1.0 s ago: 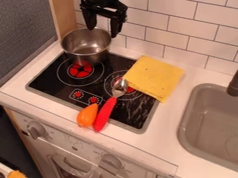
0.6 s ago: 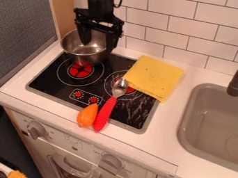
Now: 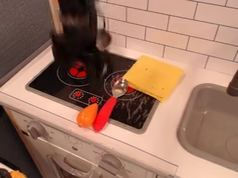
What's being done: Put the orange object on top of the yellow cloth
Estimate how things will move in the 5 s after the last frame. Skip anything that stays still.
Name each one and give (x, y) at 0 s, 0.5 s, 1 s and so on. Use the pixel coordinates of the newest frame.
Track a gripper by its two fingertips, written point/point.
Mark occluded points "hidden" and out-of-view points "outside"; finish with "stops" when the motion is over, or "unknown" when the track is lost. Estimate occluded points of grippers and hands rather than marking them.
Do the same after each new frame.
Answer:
orange toy carrot: (87, 116) (80, 114) (86, 116) (84, 116) (81, 115) (74, 112) (70, 111) (69, 110) (64, 109) (64, 109) (68, 111)
red-handled spoon: (110, 104) (112, 105) (116, 106) stops
black robot gripper: (65, 72)/(92, 81) (74, 106)/(95, 117) (83, 109)/(99, 118) (83, 107)/(95, 115) (80, 105)/(90, 111) (87, 91)/(93, 95) (86, 88)/(95, 92) (68, 98)/(84, 106) (59, 104)/(79, 116) (59, 107)/(78, 120) (65, 108)/(81, 119)

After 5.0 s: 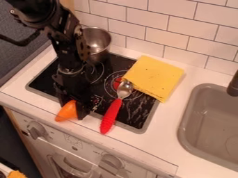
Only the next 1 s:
orange toy carrot: (68, 111) (104, 72) (150, 54)
black robot gripper: (65, 108)/(81, 119) (102, 67)/(119, 75) (145, 53)/(163, 62)

